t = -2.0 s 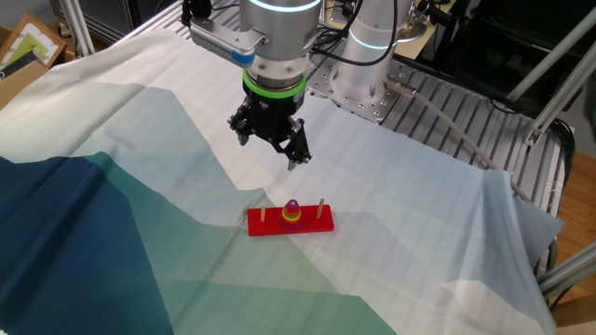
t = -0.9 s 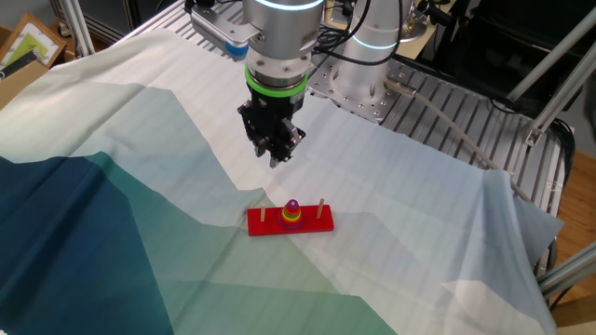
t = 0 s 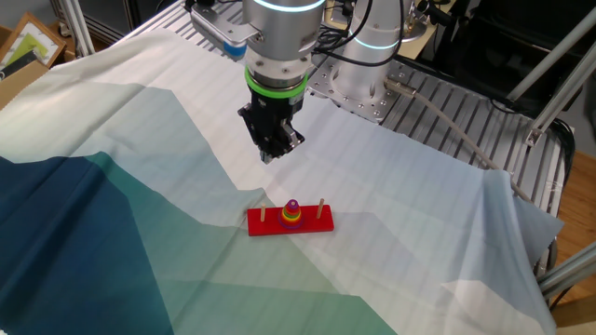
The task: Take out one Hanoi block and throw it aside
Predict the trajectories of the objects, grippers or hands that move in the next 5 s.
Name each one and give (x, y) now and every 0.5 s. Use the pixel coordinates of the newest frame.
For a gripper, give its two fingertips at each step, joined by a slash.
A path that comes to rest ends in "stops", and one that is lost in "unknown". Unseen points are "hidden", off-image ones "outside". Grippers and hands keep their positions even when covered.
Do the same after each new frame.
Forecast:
gripper: (267, 167)/(267, 167) (268, 167)/(268, 167) (268, 167)/(268, 167) (280, 165)/(280, 165) (291, 174)/(291, 174) (291, 184)/(291, 184) (291, 190)/(291, 190) (292, 198)/(292, 198) (301, 193)/(301, 193) stops

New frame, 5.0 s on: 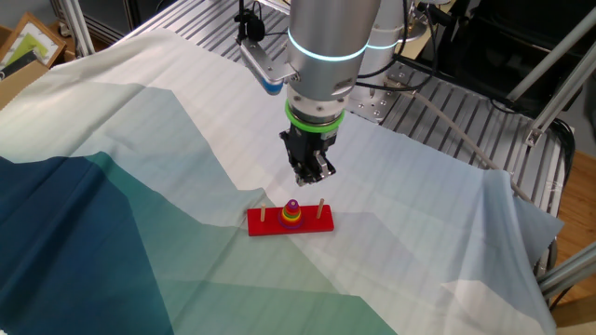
gripper: (301, 193)/(301, 193) (299, 195)/(299, 195) (289, 205)/(289, 205) (291, 212)/(291, 212) (290, 214)/(290, 214) (289, 213)/(289, 213) (289, 214)/(289, 214) (289, 214)/(289, 214) (292, 217)/(286, 211) stops

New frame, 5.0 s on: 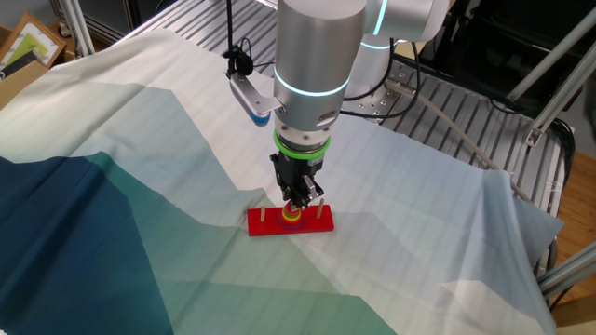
small purple Hanoi ring: (292, 203) (292, 203) (292, 203) (292, 203) (292, 203) (292, 203) (292, 203) (289, 199) (280, 191) (271, 182) (274, 186)
gripper: (292, 219)/(287, 212) (292, 219)/(287, 212) (292, 219)/(287, 212) (292, 220)/(287, 213) (292, 219)/(287, 213) (292, 219)/(287, 213) (292, 211)/(287, 206) (288, 204)/(283, 199) (270, 199)/(264, 194) (268, 195)/(262, 191) (271, 197)/(260, 188)

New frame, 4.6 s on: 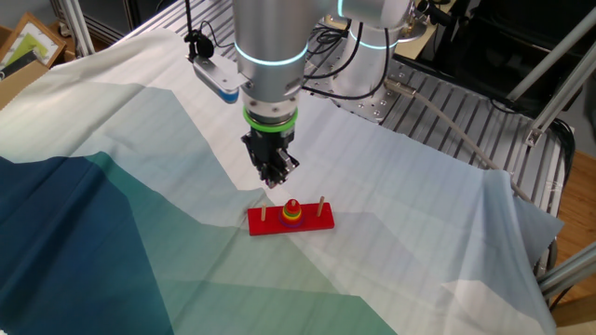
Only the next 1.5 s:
small purple Hanoi ring: (269, 181) (276, 188) (282, 194) (288, 200)

